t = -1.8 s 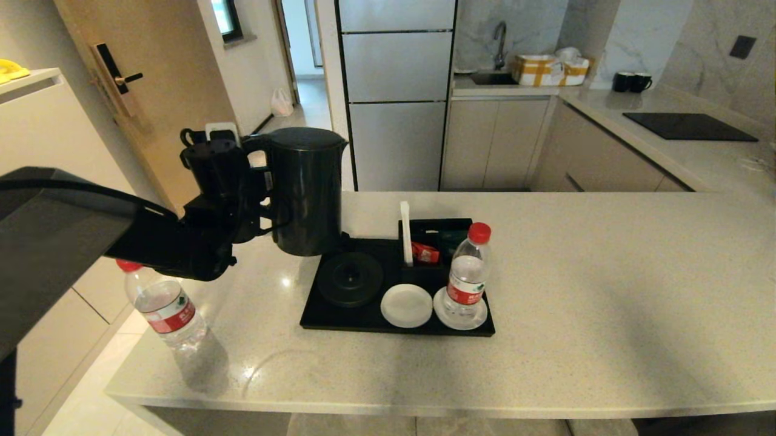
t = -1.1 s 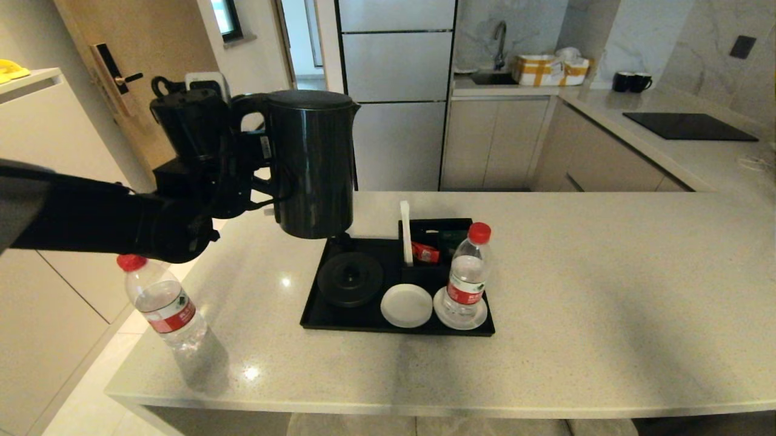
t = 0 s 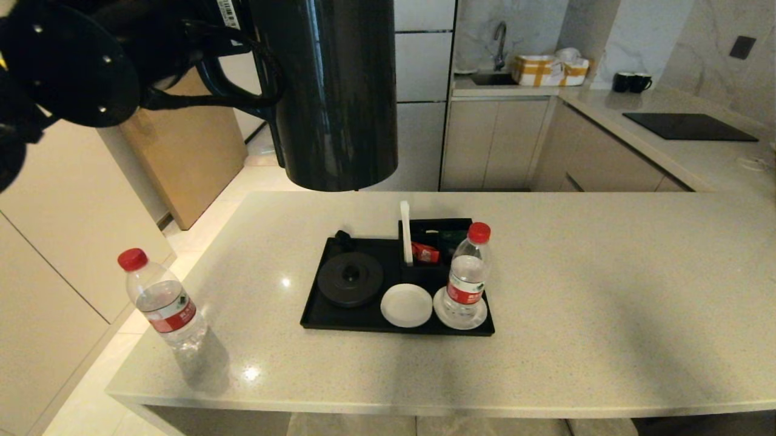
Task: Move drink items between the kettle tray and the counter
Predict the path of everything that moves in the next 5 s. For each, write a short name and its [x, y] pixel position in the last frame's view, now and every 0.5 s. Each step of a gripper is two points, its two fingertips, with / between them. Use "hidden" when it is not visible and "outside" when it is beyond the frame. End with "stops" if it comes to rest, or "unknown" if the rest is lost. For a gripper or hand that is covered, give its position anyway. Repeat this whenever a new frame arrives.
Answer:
black electric kettle: [325, 63] [378, 71] [426, 85] [523, 116] [616, 184] [640, 246] [655, 306] [635, 306] [627, 312] [622, 316] [617, 314]
robot's left gripper: outside outside outside [342, 7]/[371, 1] [451, 88]/[479, 88] [518, 167]/[543, 171] [534, 213]/[554, 218] [534, 220]/[551, 223] [528, 249]/[542, 253] [516, 261]/[529, 265] [507, 266]/[520, 270]

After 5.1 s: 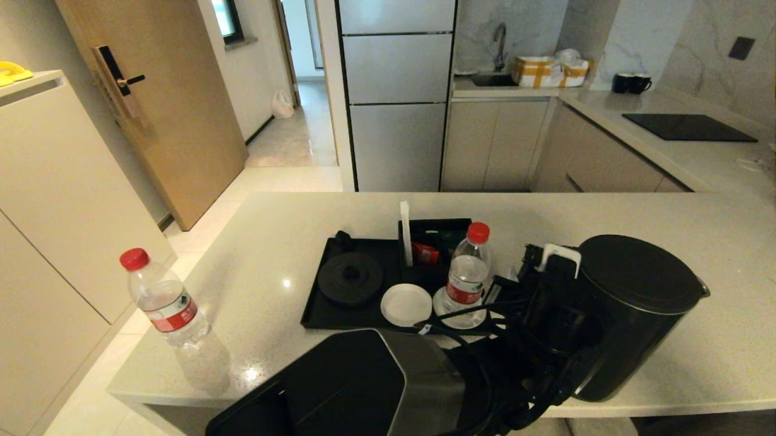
black electric kettle: [616, 314] [618, 314] [619, 315] [622, 315] [626, 317] stops
robot's left gripper: [506, 266]/[519, 270] [497, 263]/[525, 272] [493, 258]/[540, 272] [490, 257]/[544, 273] [490, 258]/[549, 275] [499, 261]/[560, 280] [498, 265]/[560, 284] [497, 269]/[559, 290] [498, 275]/[563, 297] [500, 282]/[566, 305] [497, 284]/[563, 308]

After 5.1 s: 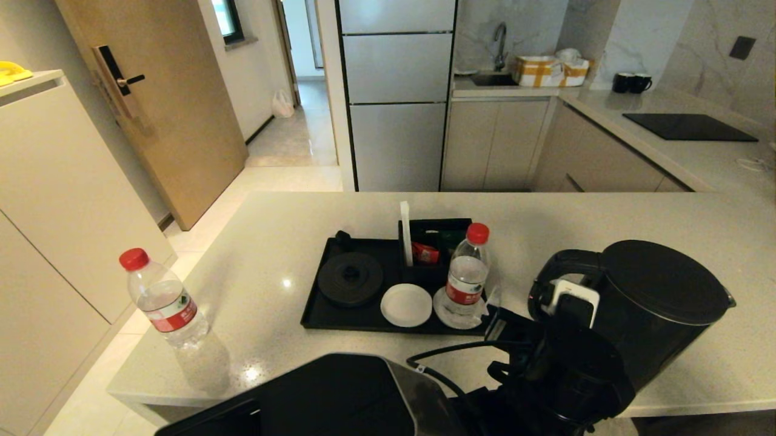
robot's left gripper: [496, 284]/[562, 308] [493, 285]/[561, 311] [490, 288]/[559, 314] [486, 287]/[556, 315] [475, 289]/[546, 317] [458, 284]/[531, 312] [411, 265]/[483, 287] [367, 225]/[393, 229] [286, 168]/[289, 168] [148, 119]/[152, 118] outside

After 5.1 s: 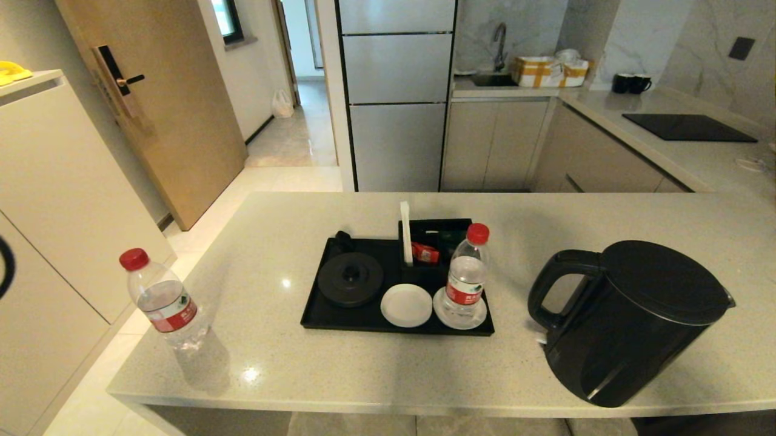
robot's left gripper: outside outside outside outside outside outside outside outside outside [16, 336]/[17, 338] [171, 305]/[172, 307]

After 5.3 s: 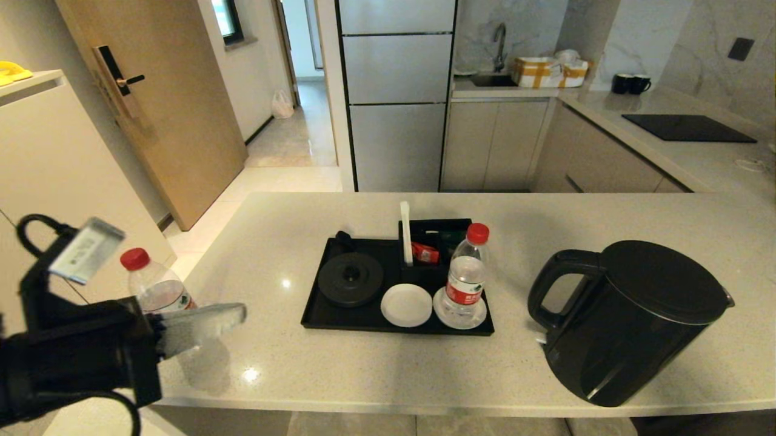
robot's left gripper: [238, 295]/[240, 296] [318, 281]/[340, 290] [369, 274]/[415, 299] [411, 276]/[471, 308] [433, 277]/[497, 313] [463, 279]/[528, 317] [468, 267]/[532, 296] [485, 262]/[550, 290] [485, 265]/[550, 293] [490, 280]/[558, 312] [507, 289]/[579, 326]

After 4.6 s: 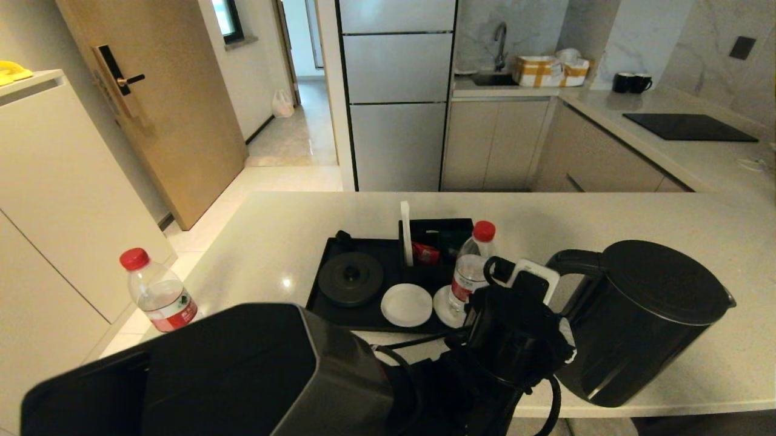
robot's left gripper: [491, 281]/[560, 314] [511, 288]/[583, 326] [511, 283]/[581, 318] [501, 276]/[565, 307] [508, 270]/[571, 299] [506, 269]/[568, 298] [502, 267]/[563, 294] [500, 262]/[560, 287] [505, 260]/[564, 285] [507, 261]/[565, 288] [518, 266]/[561, 287]

